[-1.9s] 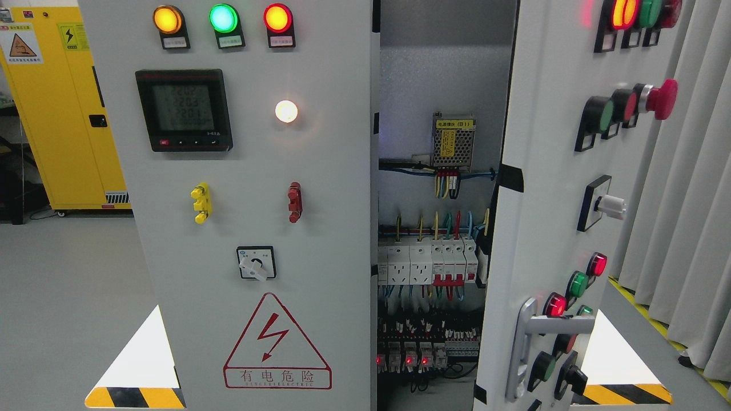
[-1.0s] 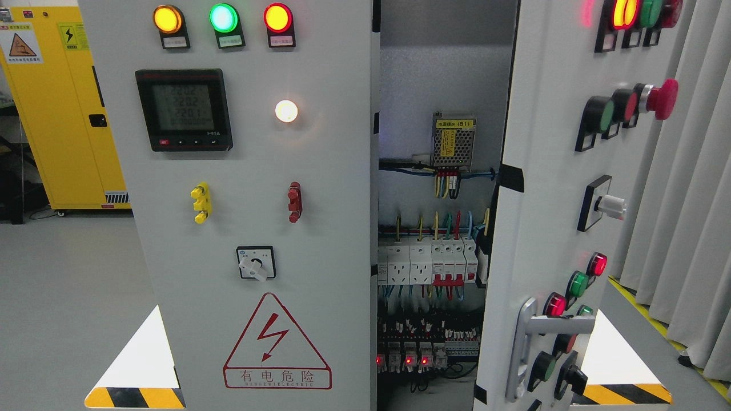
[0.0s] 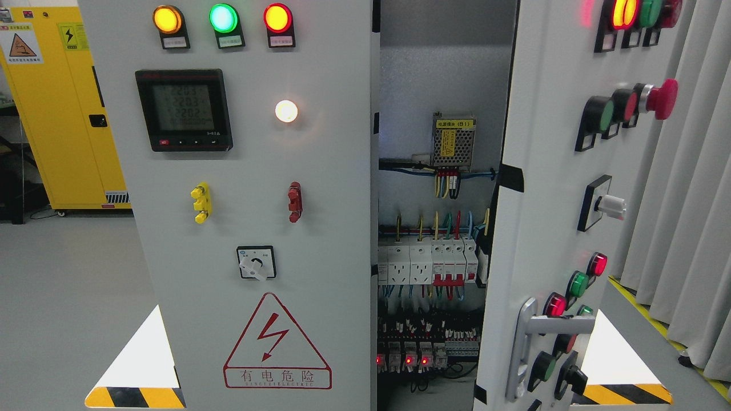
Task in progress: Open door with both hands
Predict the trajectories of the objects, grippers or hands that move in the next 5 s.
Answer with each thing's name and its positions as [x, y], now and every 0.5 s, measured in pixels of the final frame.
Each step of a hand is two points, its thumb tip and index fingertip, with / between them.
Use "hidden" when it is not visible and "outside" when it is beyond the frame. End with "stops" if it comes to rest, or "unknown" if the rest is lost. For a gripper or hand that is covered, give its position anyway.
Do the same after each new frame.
grey cabinet door with buttons and handle: [577, 194] [577, 194] [577, 194] [577, 194] [577, 194] [577, 194] [577, 194] [577, 194] [577, 194] [597, 196] [618, 198]
left robot hand: outside outside outside outside outside [321, 226]/[400, 219] [354, 189]/[443, 185] [396, 173]/[479, 173] [445, 172]/[509, 177] [490, 185]/[551, 188] [534, 198]/[593, 200]

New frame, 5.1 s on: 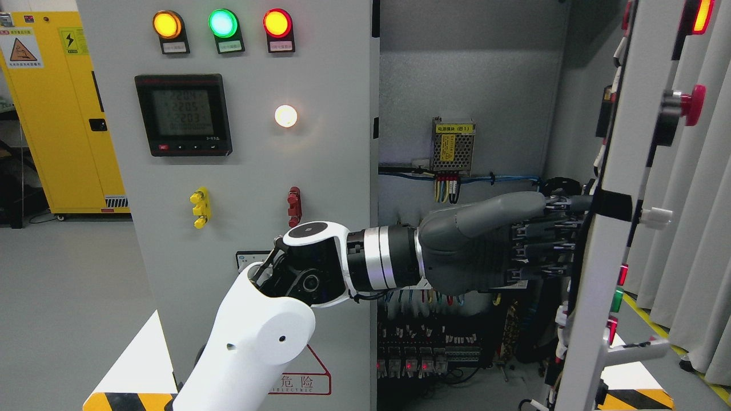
grey cabinet door with buttons and handle: [623, 199] [656, 205] [669, 211] stops
left robot hand: [544, 201]/[602, 202] [602, 219]/[667, 217] [667, 237]/[724, 229] [712, 253]/[730, 236] [729, 266]/[730, 241] [729, 267]/[730, 243] [685, 288]/[692, 268] [578, 348]/[597, 333] [472, 409]/[501, 399] outside outside

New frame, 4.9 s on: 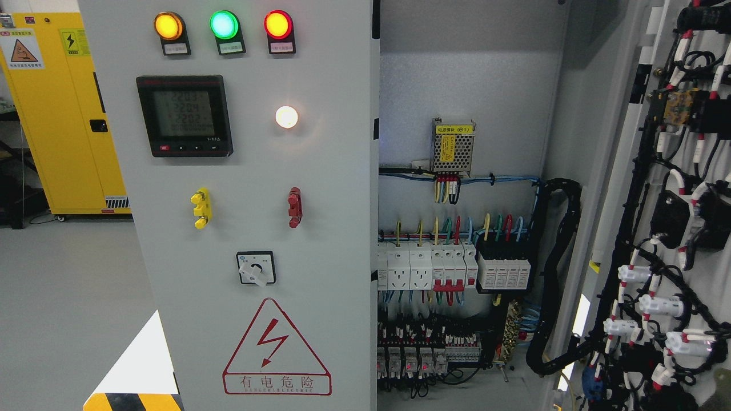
right robot hand: outside outside outside outside outside outside outside outside [401, 408]/[424, 362] [386, 354]/[413, 296] [377, 297]/[408, 247]

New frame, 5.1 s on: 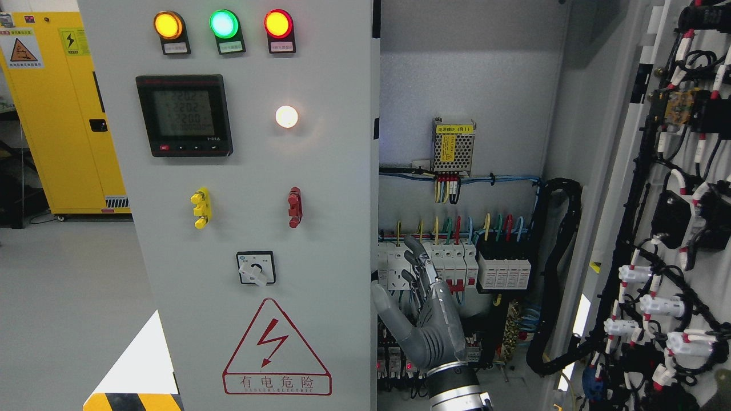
grey cabinet door with meter and warning sign: [246, 196] [246, 196] [246, 196] [246, 196] [246, 196] [246, 196] [246, 196] [244, 196] [231, 199] [143, 203] [92, 214]
right robot hand: [375, 285]/[408, 237] [368, 261]/[397, 216] [356, 249]/[378, 204] [353, 247]/[372, 206] [356, 244]/[371, 206] [362, 241]/[370, 206] [368, 238]/[369, 206] [367, 242]/[367, 207] [368, 242]/[349, 201] [372, 256]/[345, 210] [343, 292]/[312, 243]

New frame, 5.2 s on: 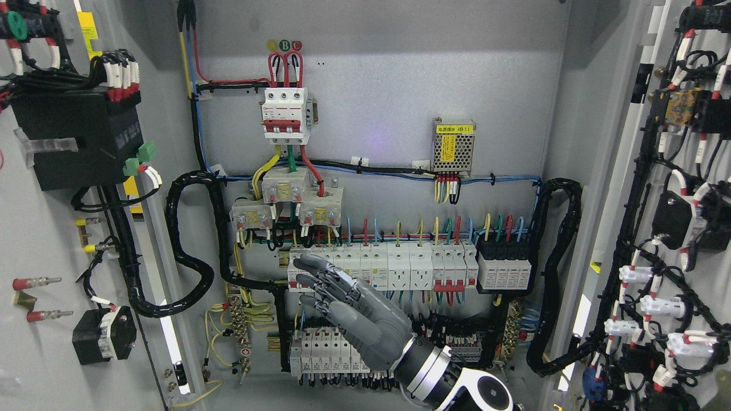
right robot hand: [330, 307]/[298, 257] [281, 364]/[238, 310] [228, 410]/[175, 373] outside outside outside outside outside outside outside outside

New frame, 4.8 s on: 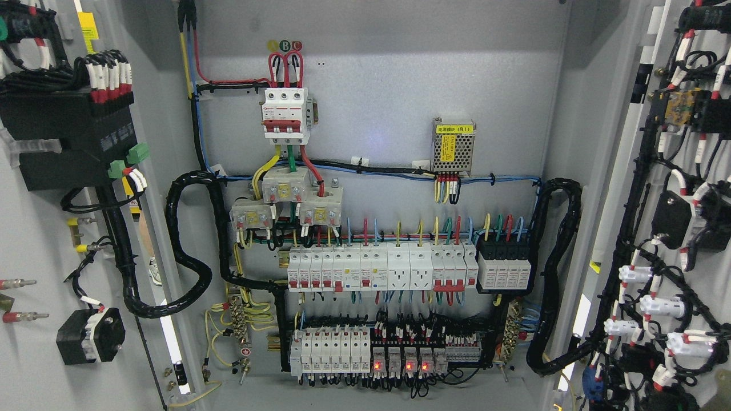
grey cabinet door with buttons and handle: [673, 213] [673, 213] [673, 213] [673, 213] [673, 213] [673, 214] [675, 216] [677, 219] [679, 221] stops

